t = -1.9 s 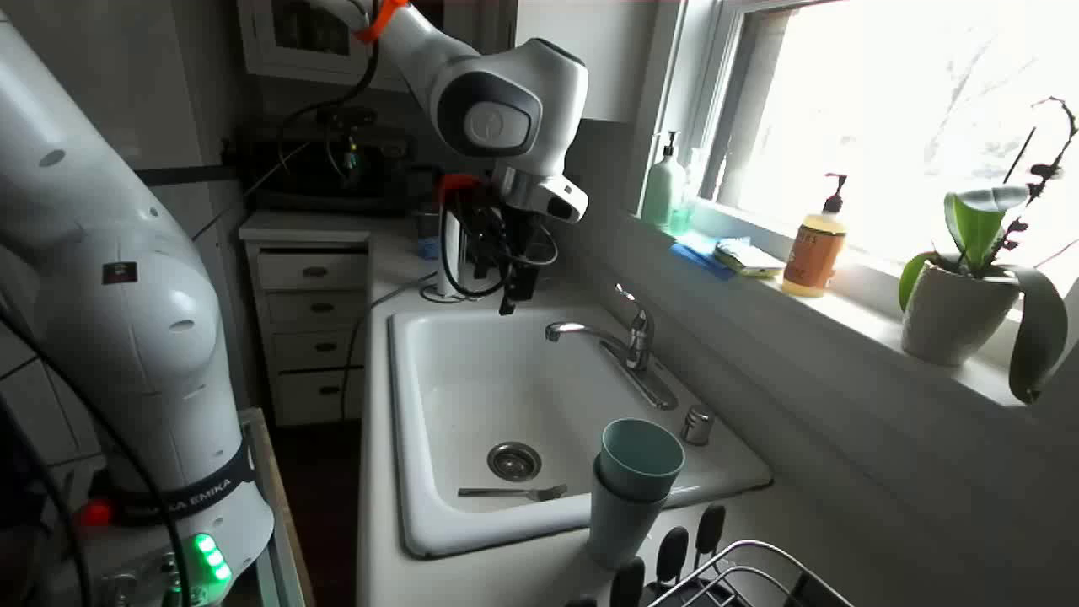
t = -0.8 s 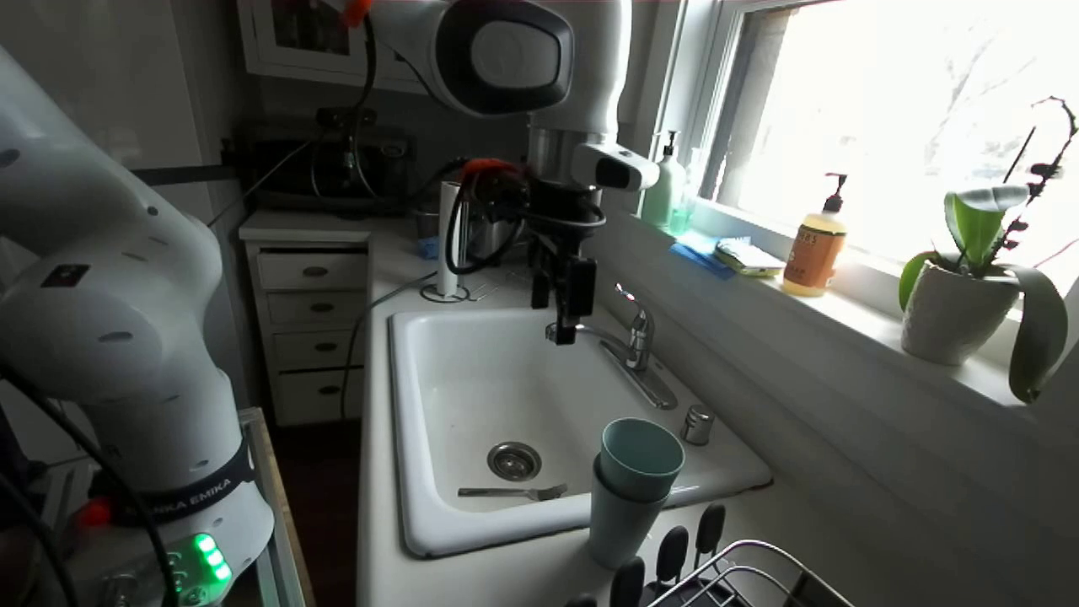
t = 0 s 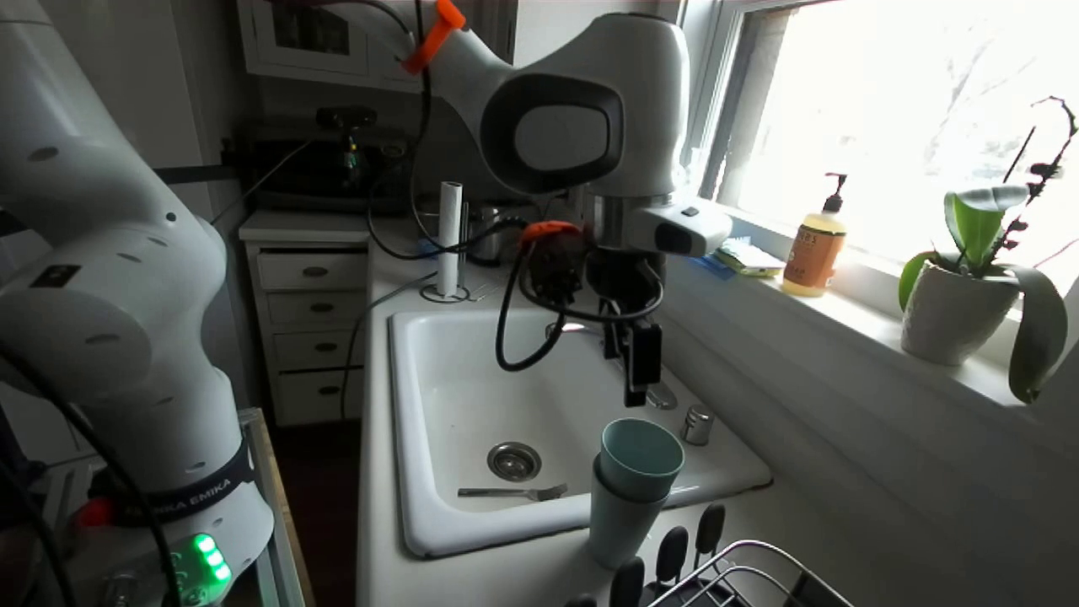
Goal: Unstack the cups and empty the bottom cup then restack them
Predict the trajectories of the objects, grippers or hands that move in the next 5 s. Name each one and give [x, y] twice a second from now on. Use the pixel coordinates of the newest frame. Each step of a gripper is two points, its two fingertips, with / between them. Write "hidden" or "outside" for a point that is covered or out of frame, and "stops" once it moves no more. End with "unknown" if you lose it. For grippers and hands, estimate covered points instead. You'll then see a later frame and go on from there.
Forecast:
teal plastic cup: [632, 484] [632, 484] [632, 484] [641, 480] [645, 469] [649, 457] [663, 429] [694, 387] [727, 376] [783, 396] [795, 454]
gripper: [634, 404]/[614, 361] [647, 435]/[628, 390] [646, 444]/[636, 419] [649, 434]/[648, 431] [644, 418]/[643, 416] [650, 413]/[649, 411] [659, 380]/[658, 379] [689, 335]/[688, 334] [714, 328]/[712, 327] [781, 350]/[780, 348] [792, 415]/[791, 413]

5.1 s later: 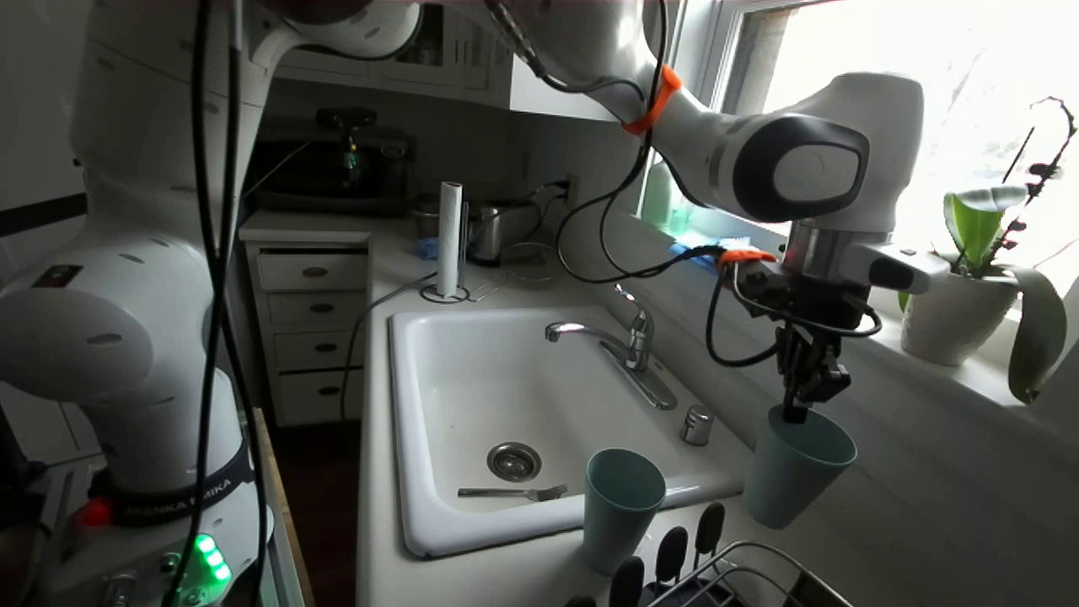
teal plastic cup: [796, 462] [787, 477] [778, 491] [772, 501] stops
teal plastic cup: [622, 506] [622, 506] [622, 506] [622, 506] [622, 506] [622, 506] [622, 506] [624, 505] [631, 497] [628, 472] [630, 428]
gripper: [792, 421]/[791, 419] [784, 455]/[783, 454] [779, 462]/[772, 449] [772, 420]/[757, 388] [669, 405]/[676, 374] [640, 439]/[658, 401] [639, 469]/[656, 427] [635, 479]/[644, 455] [634, 465]/[635, 462] [630, 446]/[630, 443] [627, 392]/[627, 390]

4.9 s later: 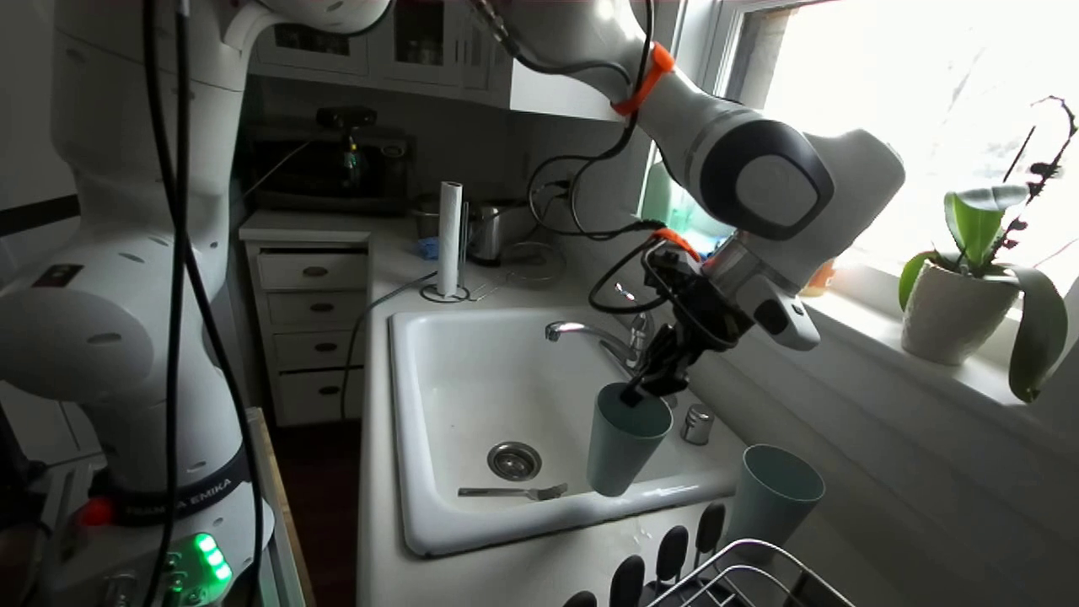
teal plastic cup: [627, 435] [637, 410] [634, 409] [612, 389] [620, 383] [641, 369] [659, 346] [677, 323] [685, 307] [696, 280] [701, 260]
gripper: [625, 406]/[625, 404] [632, 376]/[632, 374] [627, 379]/[627, 377] [602, 360]/[602, 359] [607, 358]/[606, 357] [622, 349]/[621, 348] [634, 329]/[633, 328] [646, 313]/[645, 312] [651, 299]/[650, 299] [658, 279]/[657, 279] [665, 261]/[664, 260]

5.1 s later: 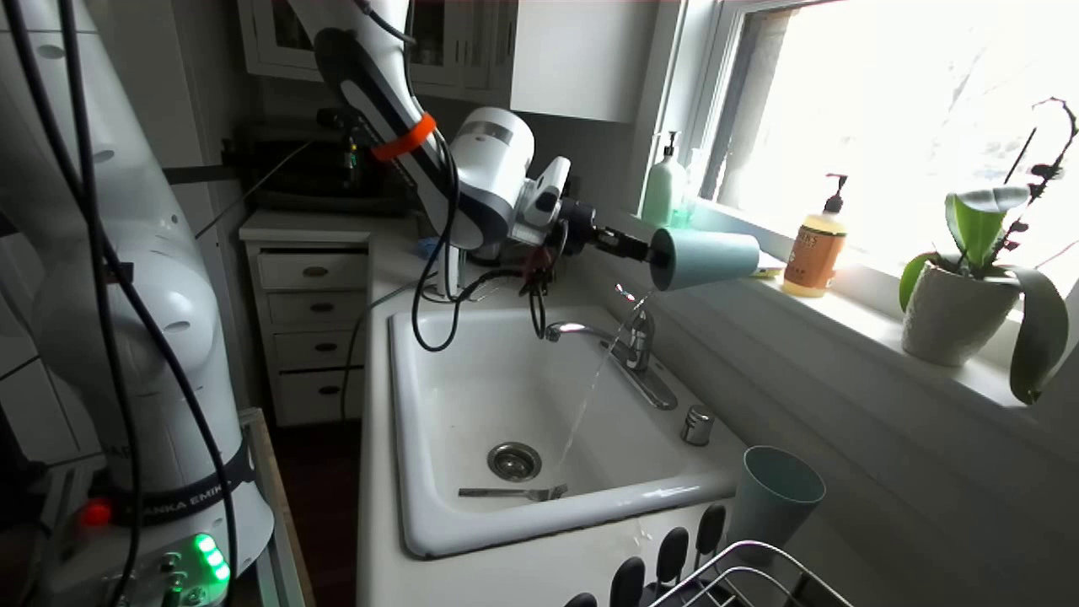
teal plastic cup: [701, 258] [698, 263] [683, 295] [658, 351] [631, 387] [611, 362] [657, 368] [704, 373] [740, 381] [766, 391] [776, 411]
gripper: [664, 259]/[664, 259] [662, 260]/[661, 260] [645, 291]/[644, 290] [633, 337]/[632, 336] [604, 378]/[604, 377] [596, 325]/[596, 324] [662, 324]/[661, 323] [697, 338]/[697, 336] [726, 347]/[726, 345] [754, 357]/[754, 355] [765, 377]/[765, 375]

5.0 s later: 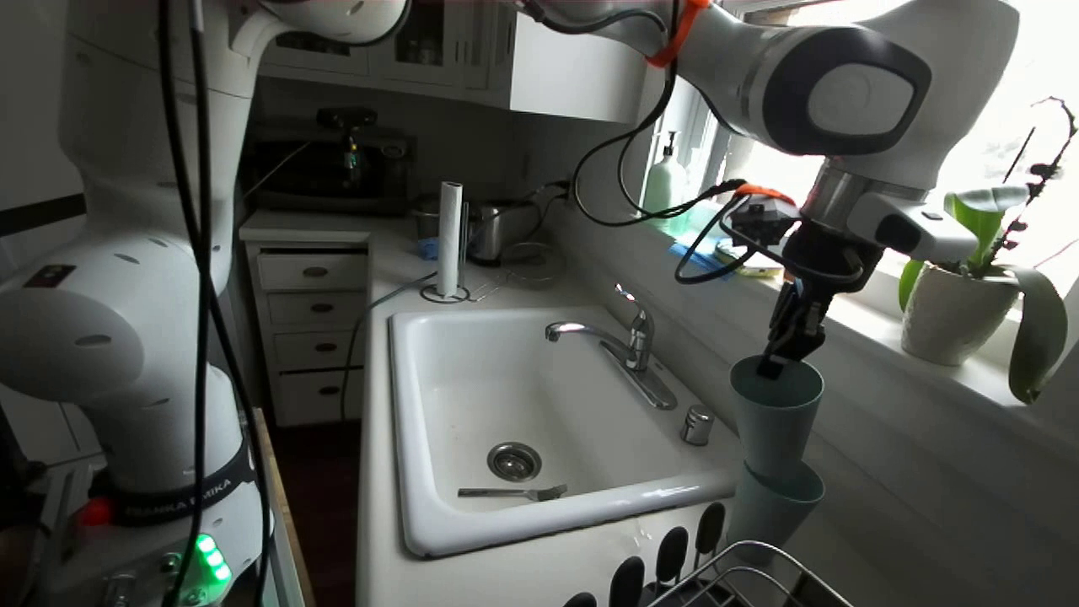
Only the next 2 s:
teal plastic cup: [776, 411] [784, 441] [774, 468] [760, 487] [760, 487]
gripper: [765, 377]/[765, 375] [779, 406]/[779, 403] [782, 419]/[781, 410] [793, 418]/[789, 390] [811, 403]/[796, 367]

